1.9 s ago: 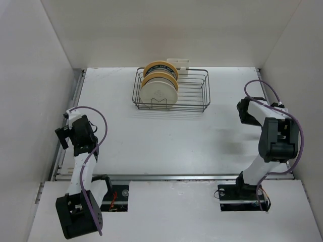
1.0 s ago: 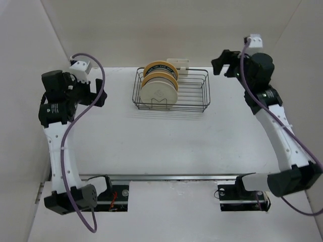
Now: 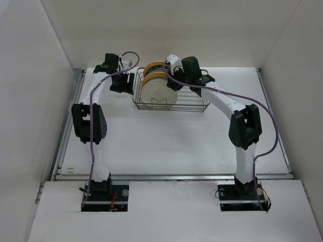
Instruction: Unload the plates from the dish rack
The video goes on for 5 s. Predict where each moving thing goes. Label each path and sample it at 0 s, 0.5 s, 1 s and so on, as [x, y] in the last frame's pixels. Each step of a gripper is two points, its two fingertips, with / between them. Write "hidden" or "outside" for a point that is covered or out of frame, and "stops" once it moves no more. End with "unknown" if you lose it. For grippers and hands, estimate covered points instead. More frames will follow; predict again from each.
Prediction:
cream plate: [159, 93] [159, 83] [157, 106] [156, 150] stops
white plate with thin dark rim: [160, 91] [160, 91] [160, 91] [160, 91] [160, 91] [160, 91] [160, 91] [160, 91] [161, 88] [159, 81] [164, 86]
yellow plate: [159, 86] hidden [160, 86] [160, 86] [160, 86] [160, 86] [160, 86] [160, 86] [161, 85] [161, 79] [163, 83]
robot's left gripper: [122, 92]/[133, 93] [131, 95]/[134, 95] [125, 93]/[133, 93] [133, 76]/[141, 81] [151, 81]/[158, 89] [153, 81]/[157, 86] [150, 71]/[157, 79] [151, 75]/[157, 82] [151, 79]/[152, 81] [145, 74]/[146, 75] [150, 79]/[152, 80]
robot's right gripper: [167, 85]/[169, 84] [169, 76]/[171, 74] [172, 75]/[172, 74] [167, 139]/[168, 138] [166, 128]/[177, 121] [183, 105]/[198, 101] [193, 89]/[209, 87] [208, 84]/[224, 87] [214, 87]/[229, 91] [210, 93]/[221, 96] [208, 94]/[219, 97]

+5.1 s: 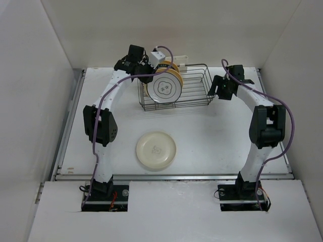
white plate with thin dark rim: [165, 88] [164, 86] [160, 80] [161, 80] [163, 88] stops
yellow plate: [164, 84] [164, 83] [161, 78] [161, 78] [163, 84] stops
robot's left gripper: [150, 78]/[152, 80] [150, 77]/[152, 78] [145, 68]/[147, 69] [148, 71]/[149, 72] [151, 72]/[158, 78] [151, 65]/[162, 75] [158, 74]/[163, 80] [157, 72]/[164, 81] [158, 75]/[165, 85] [158, 75]/[166, 87] [160, 80]/[161, 82]
robot's right gripper: [208, 95]/[219, 98] [208, 95]/[219, 98] [208, 95]/[219, 99] [208, 96]/[219, 100] [208, 96]/[219, 100] [202, 92]/[214, 93] stops

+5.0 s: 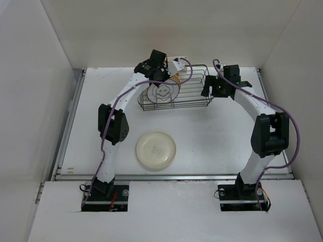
white plate with thin dark rim: [163, 89] [162, 85] [161, 74] [114, 76] [115, 133] [115, 136] stops
yellow plate: [163, 86] [163, 86] [163, 86] [163, 86] [163, 86] [163, 87] [163, 88] [163, 87] [162, 83] [160, 93] [158, 117]
robot's left gripper: [160, 80]/[161, 82] [158, 76]/[159, 77] [153, 64]/[154, 65] [100, 71]/[101, 71] [103, 127]/[104, 126] [106, 129]/[107, 129] [101, 129]/[106, 128] [98, 123]/[104, 122] [98, 123]/[104, 122] [100, 117]/[107, 116] [127, 84]/[130, 85]
robot's right gripper: [201, 94]/[214, 95] [201, 95]/[214, 95] [201, 94]/[214, 95] [207, 83]/[220, 87] [209, 90]/[211, 91] [210, 96]/[210, 96] [205, 93]/[221, 96] [169, 79]/[181, 73] [176, 78]/[176, 78] [180, 67]/[181, 67] [173, 115]/[173, 114]

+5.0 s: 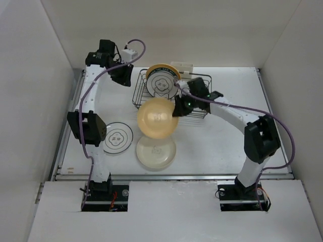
yellow plate: [158, 118] [157, 137] [156, 148] stops
white plate with thin dark rim: [162, 85] [162, 85] [162, 85] [162, 85] [162, 85] [163, 83] [162, 73] [148, 77] [109, 100] [110, 133] [115, 137]
robot's left gripper: [127, 84]/[130, 85] [145, 67]/[154, 78] [149, 69]/[158, 79] [155, 73]/[158, 76] [154, 75]/[155, 77] [153, 75]/[154, 76] [150, 65]/[151, 66] [140, 64]/[141, 64] [97, 92]/[98, 92] [103, 119]/[104, 119] [104, 123]/[108, 125]
robot's right gripper: [173, 115]/[173, 114] [166, 139]/[176, 131] [184, 101]/[201, 96] [208, 94]/[223, 98] [201, 98]/[215, 101] [200, 96]/[211, 98] [200, 98]/[210, 100] [200, 94]/[214, 96] [196, 72]/[211, 70] [174, 78]/[183, 75] [173, 78]/[180, 75]

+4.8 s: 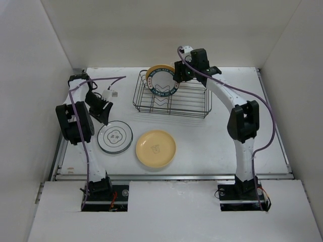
plate with green lettered rim: [163, 82] [163, 82] [163, 82] [163, 82] [160, 80] [161, 79] [164, 72] [158, 69] [133, 94] [120, 119] [116, 135]
robot's left gripper: [103, 122]/[108, 125] [106, 117]/[111, 119] [122, 91]/[128, 93] [137, 94]/[142, 95] [138, 94]/[139, 94] [141, 95]/[142, 94] [142, 95]/[143, 95] [141, 98]/[147, 94] [82, 86]/[96, 76] [71, 85]/[89, 77] [77, 87]/[92, 81]
robot's right gripper: [173, 78]/[181, 76] [173, 76]/[180, 74] [174, 80]/[183, 77] [170, 79]/[178, 76] [174, 77]/[174, 77] [176, 78]/[176, 78] [179, 71]/[179, 71] [177, 68]/[177, 68] [163, 81]/[163, 81] [133, 120]/[133, 120] [127, 126]/[132, 123]

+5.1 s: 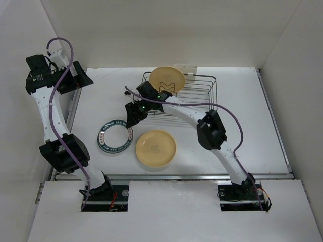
yellow plate: [168, 80] [168, 80] [168, 80] [164, 70] [168, 55] [159, 98] [154, 128] [157, 130] [157, 130] [160, 131] [162, 131]
robot's left gripper: [76, 87]/[92, 82] [78, 95]/[95, 92] [96, 99]/[112, 99] [122, 101]/[136, 101] [126, 98]/[140, 99] [95, 91]/[112, 88] [81, 104]/[99, 101] [81, 107]/[100, 104] [82, 111]/[101, 108] [81, 113]/[101, 111] [81, 114]/[101, 111]
robot's right gripper: [127, 127]/[132, 123] [158, 70]/[171, 65] [172, 81]/[185, 78] [180, 71]/[180, 71] [186, 54]/[186, 54] [168, 119]/[168, 119] [166, 136]/[174, 130] [166, 137]/[179, 132] [165, 130]/[179, 131] [167, 125]/[177, 127] [174, 123]/[184, 125]

